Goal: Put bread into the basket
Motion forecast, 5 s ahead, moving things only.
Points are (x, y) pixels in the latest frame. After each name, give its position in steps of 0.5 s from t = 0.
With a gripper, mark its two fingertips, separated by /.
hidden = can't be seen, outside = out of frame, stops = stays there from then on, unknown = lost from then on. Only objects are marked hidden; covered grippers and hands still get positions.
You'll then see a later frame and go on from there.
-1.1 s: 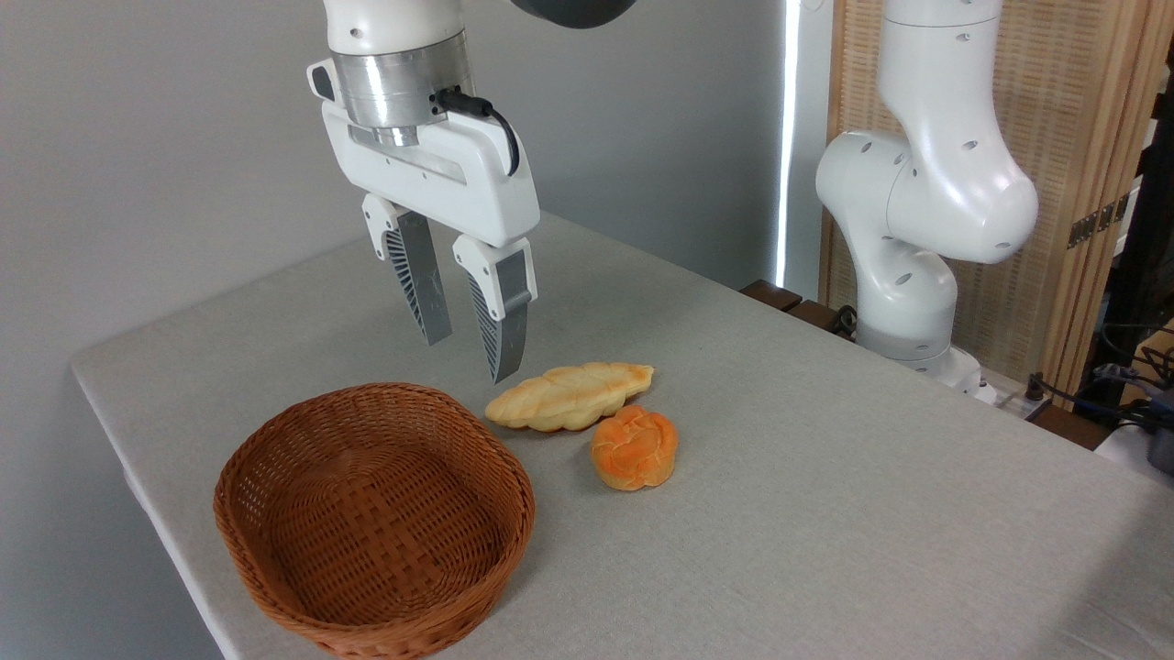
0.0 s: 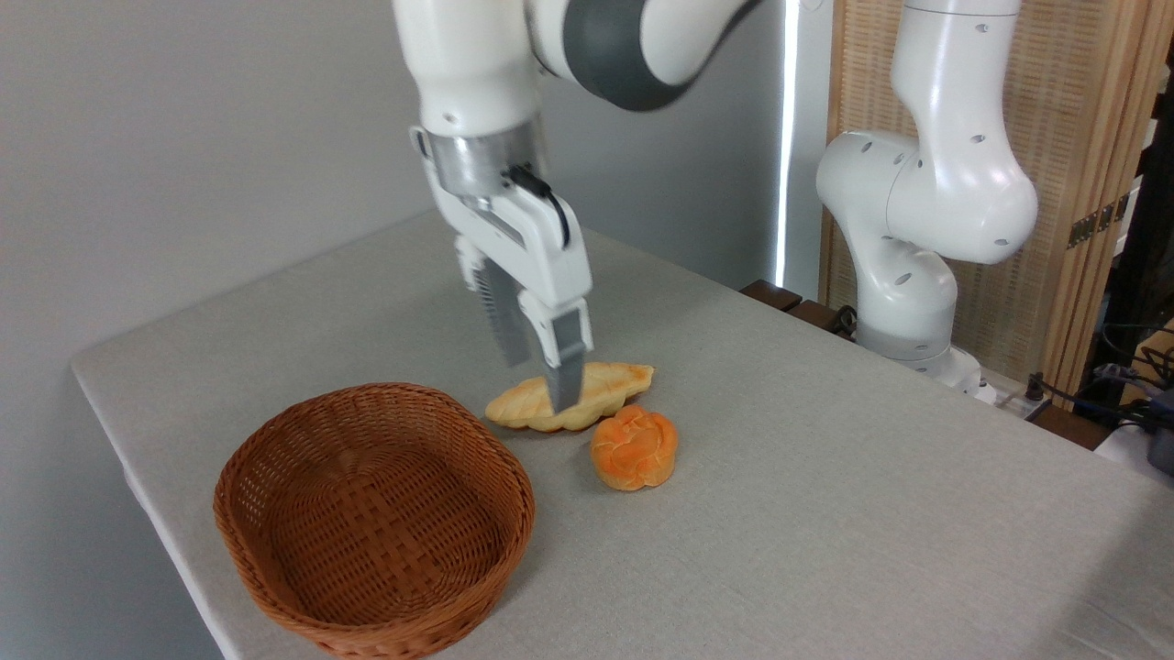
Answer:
round orange bread roll: (635, 447) (635, 447) (635, 446) (636, 449) (637, 451) (637, 451) (625, 445) (562, 419) (474, 416) (420, 476) (421, 526)
robot gripper: (519, 365)/(565, 409) (564, 390)/(602, 436) (609, 415)/(640, 464) (631, 431)/(655, 469) (633, 436)/(654, 465) (636, 440)/(651, 460) (627, 436)/(638, 449) (568, 408)/(578, 421) (485, 405)/(494, 418) (432, 465)/(440, 478) (420, 475)/(440, 507)

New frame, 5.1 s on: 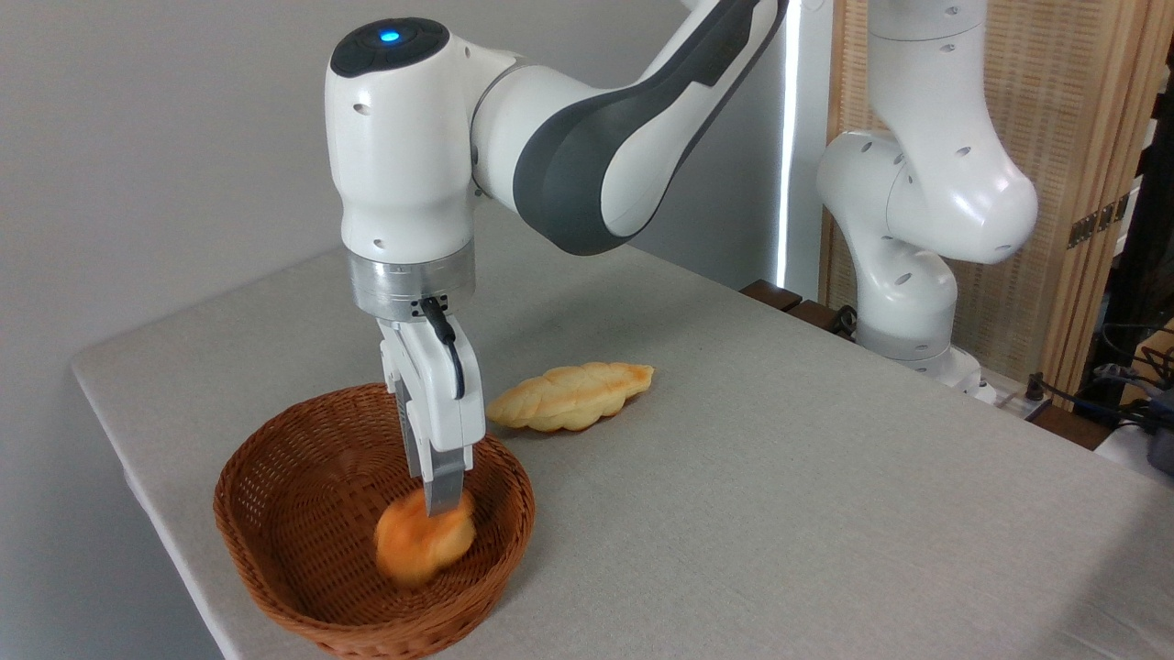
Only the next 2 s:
robot gripper: (420, 475)/(442, 511) (420, 471)/(444, 513) (448, 359)/(506, 412) (440, 337)/(504, 376) (429, 331)/(498, 367)

